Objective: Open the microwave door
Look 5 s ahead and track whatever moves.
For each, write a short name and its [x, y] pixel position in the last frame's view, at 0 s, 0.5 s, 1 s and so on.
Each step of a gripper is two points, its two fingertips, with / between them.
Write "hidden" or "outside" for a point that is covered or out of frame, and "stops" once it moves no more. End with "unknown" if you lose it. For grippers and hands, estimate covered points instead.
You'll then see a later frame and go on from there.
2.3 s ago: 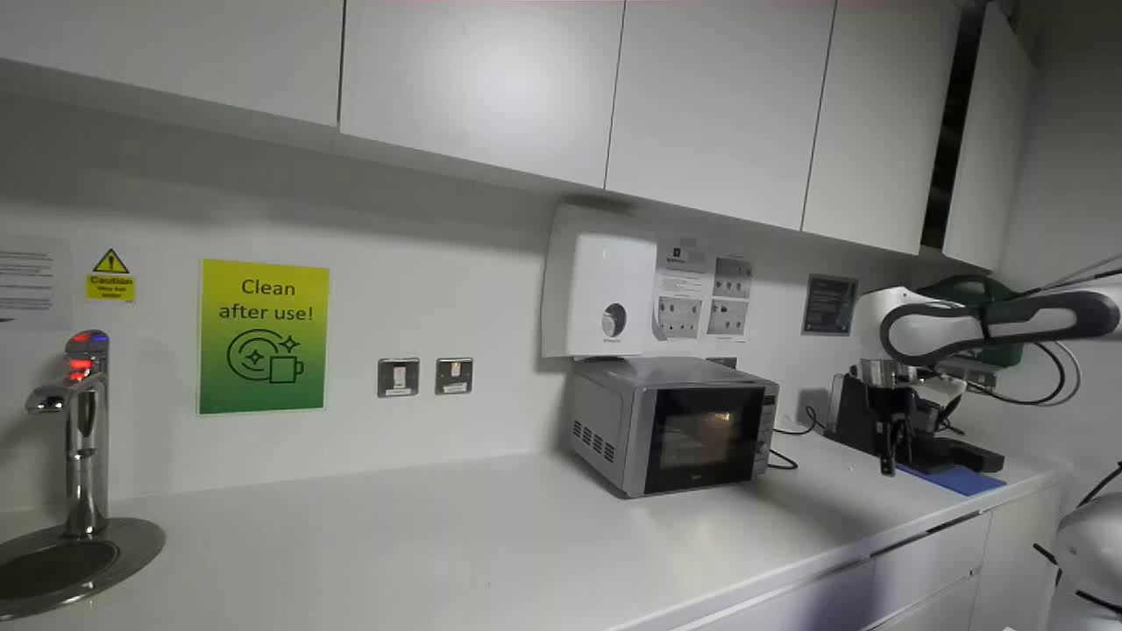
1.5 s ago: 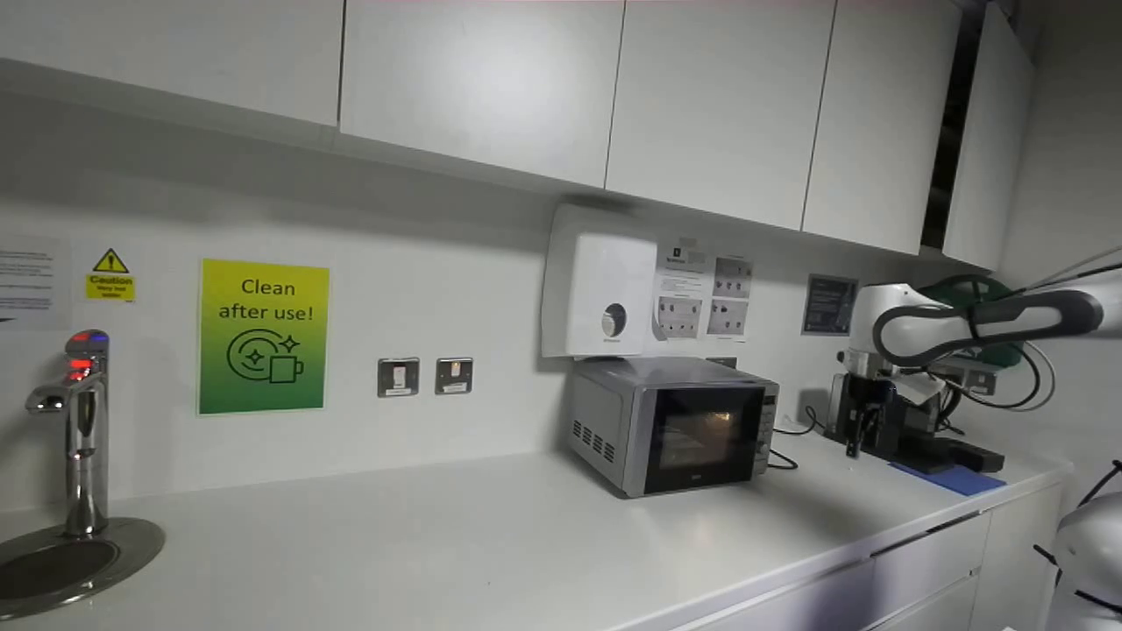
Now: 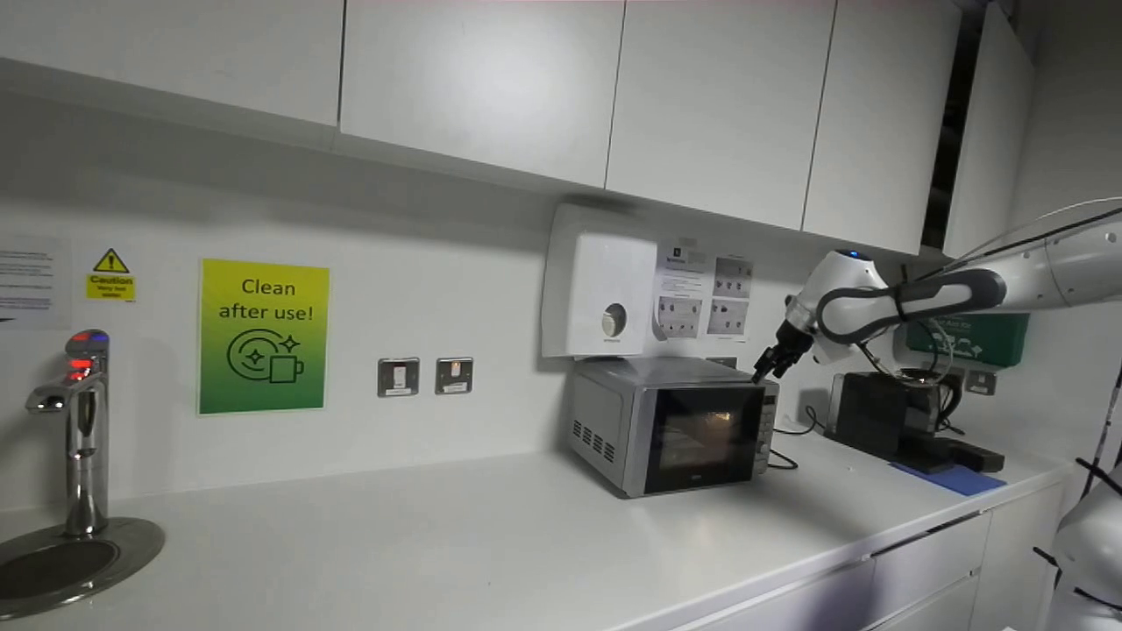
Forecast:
gripper: [775, 375]/[755, 383] [761, 370]/[743, 376] [748, 367]/[741, 369] [744, 370]/[744, 370] [744, 372]/[744, 372] [745, 375]/[745, 375] [747, 381]/[747, 381] stops

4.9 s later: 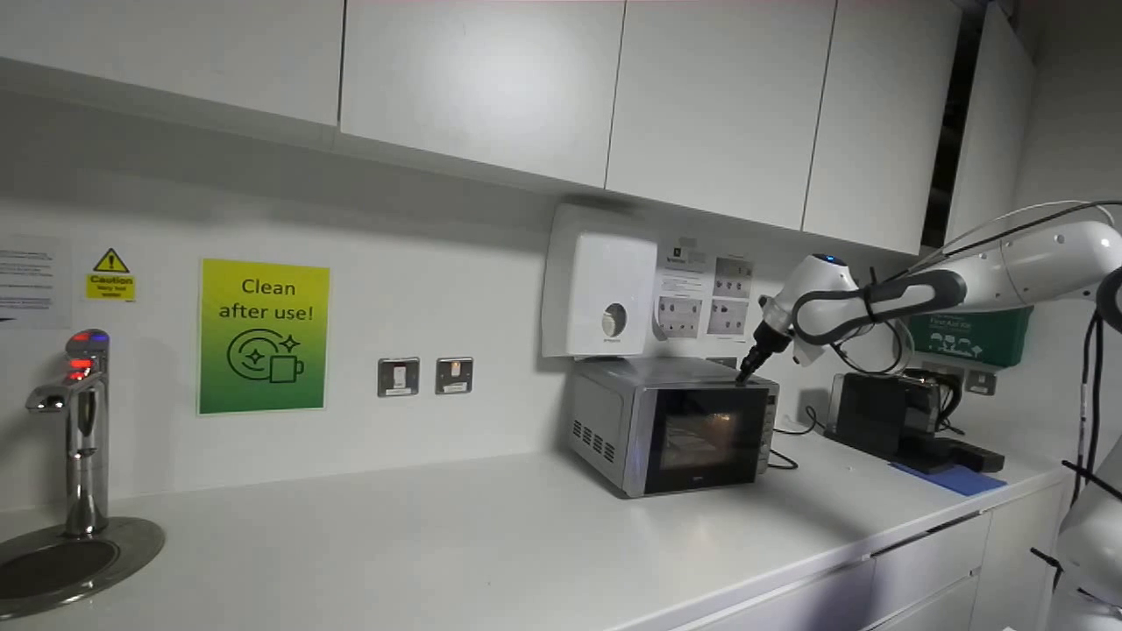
gripper: [739, 382]/[739, 382] [744, 389]/[744, 389] [745, 386]/[745, 386] [750, 391]/[749, 391] [749, 396]/[749, 396] [747, 397]/[747, 397] [745, 393]/[745, 393] [749, 391]/[749, 391] [753, 385]/[752, 385] [766, 387]/[765, 387] [773, 395]/[772, 395]

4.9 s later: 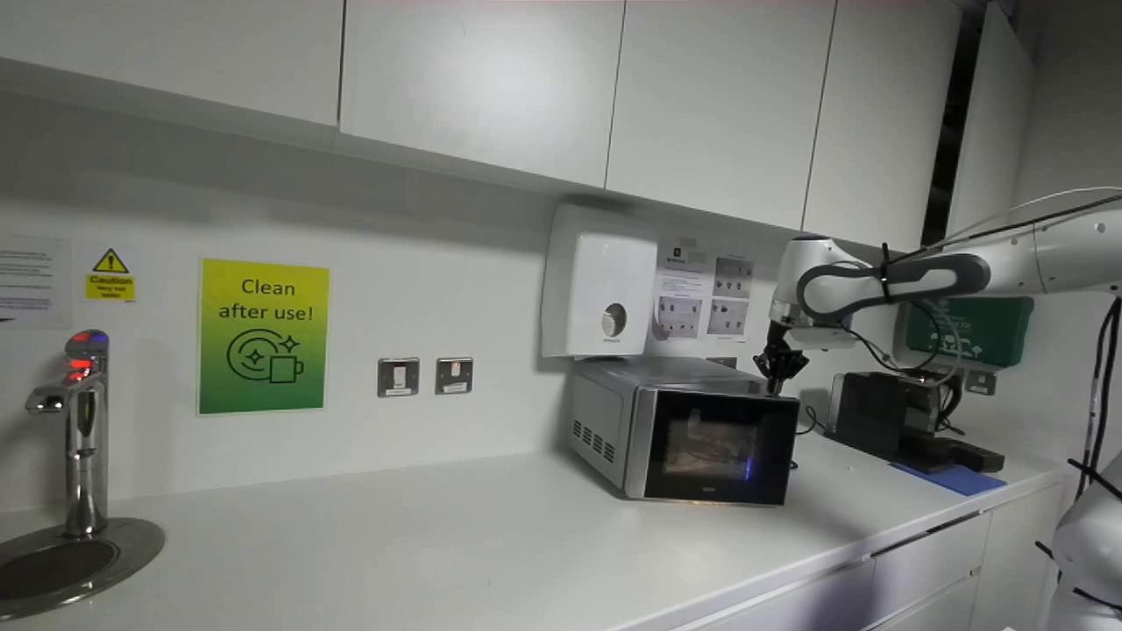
black microwave door: [719, 447] [719, 448] [721, 449] [723, 452] [726, 457] [726, 460] [726, 463] [725, 466] stops
gripper: [772, 394]/[772, 394] [776, 402]/[775, 402] [774, 407]/[774, 407] [767, 408]/[766, 408] [766, 409]/[766, 409] [765, 416]/[765, 416] [762, 420]/[761, 420] [758, 423]/[758, 423] [756, 426]/[756, 426] stops

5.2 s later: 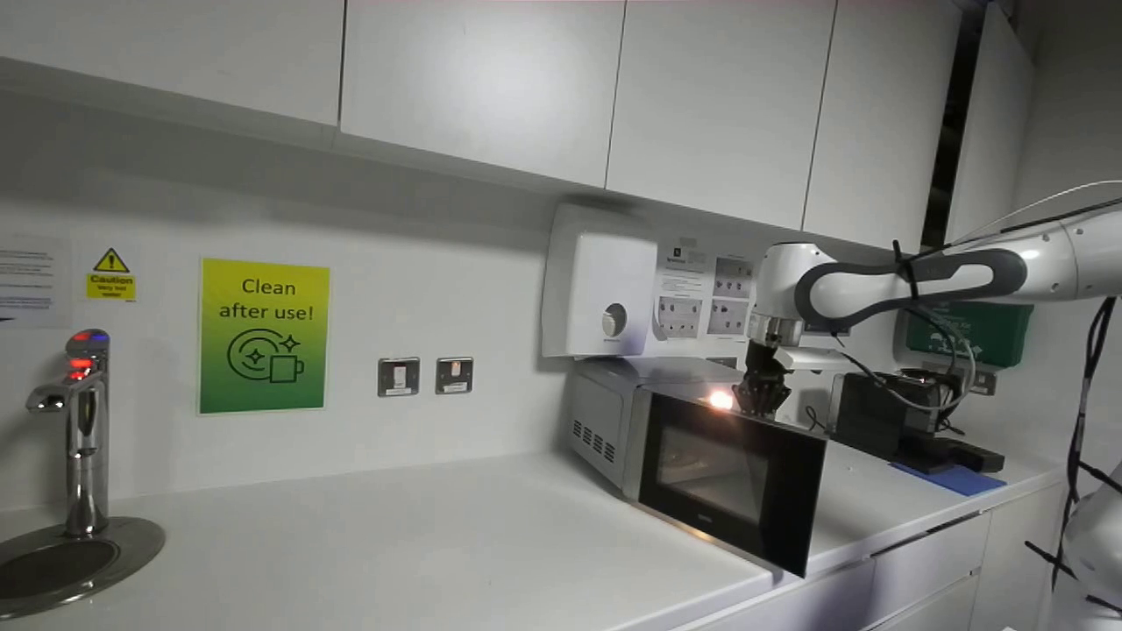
black microwave door: [721, 473] [719, 475] [717, 476] [714, 478] [711, 480] [710, 480] [705, 482] [697, 484] [690, 485] stops
gripper: [752, 433]/[752, 433] [750, 435]/[750, 435] [748, 436]/[748, 436] [742, 437]/[741, 437] [733, 437]/[733, 437] [726, 435]/[726, 435] [719, 434]/[718, 434] [710, 434]/[709, 434] [701, 432]/[701, 432] [692, 428]/[691, 428] [687, 426]/[686, 426]

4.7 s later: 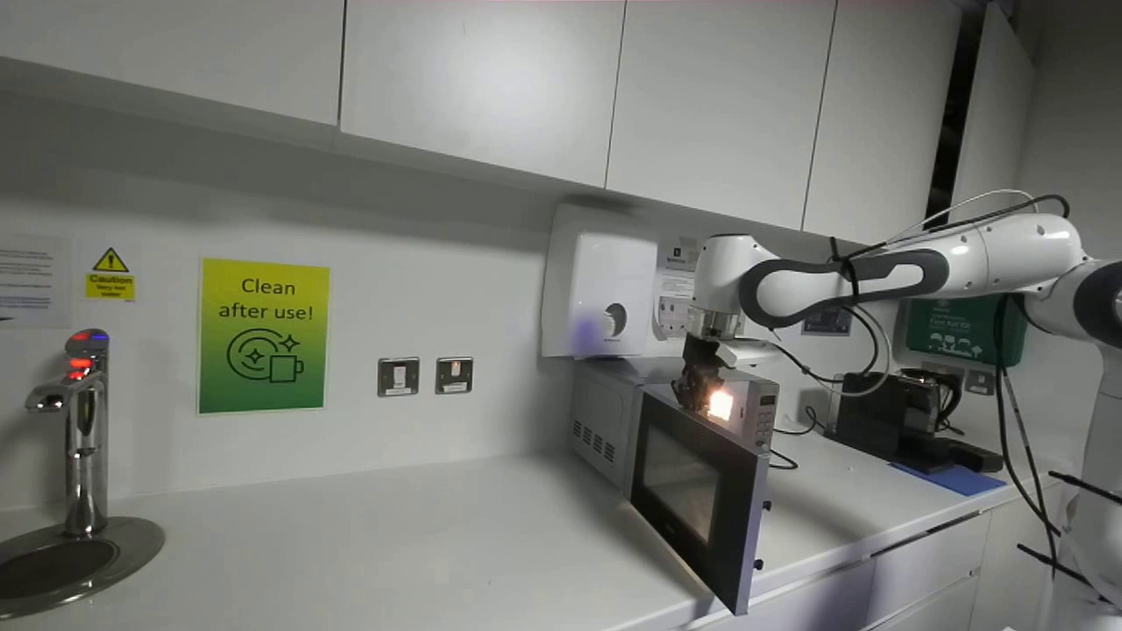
gripper: [688, 426]/[688, 426] [685, 425]/[685, 425] [684, 424]/[684, 424] [684, 424]/[684, 424] [685, 423]/[685, 423] [690, 409]/[690, 409] [704, 394]/[704, 394] [726, 380]/[725, 380] [745, 374]/[745, 374] [767, 363]/[767, 363] [785, 359]/[785, 359]

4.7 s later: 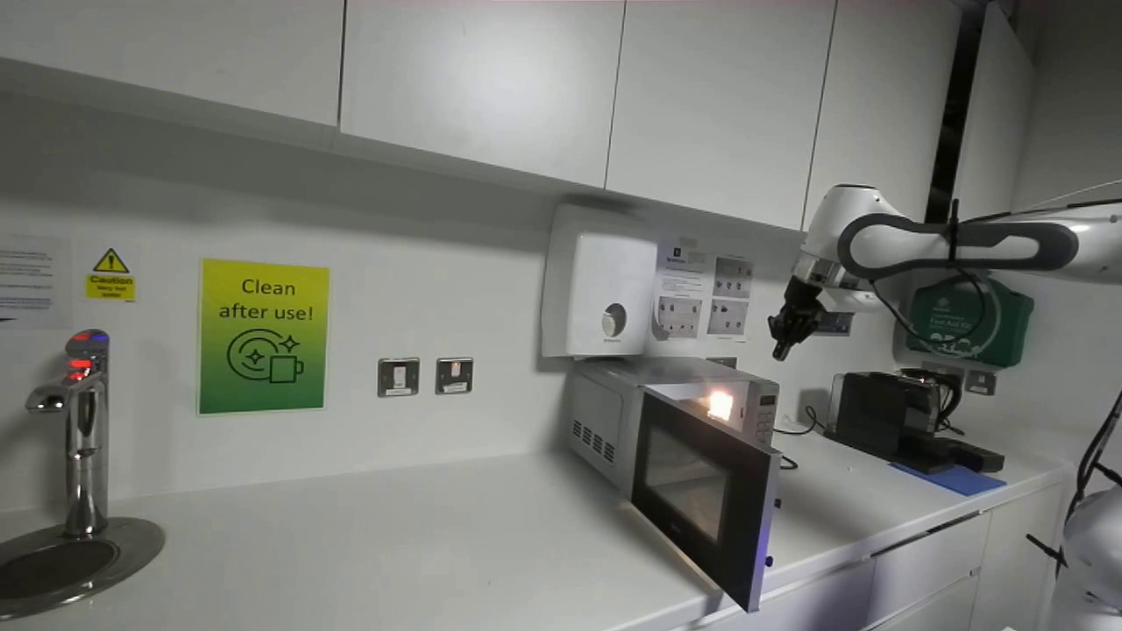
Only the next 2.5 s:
gripper: [777, 359]/[777, 359] [789, 362]/[789, 362] [805, 373]/[804, 373] [816, 375]/[802, 373] [826, 372]/[796, 367] [827, 372]/[796, 367]

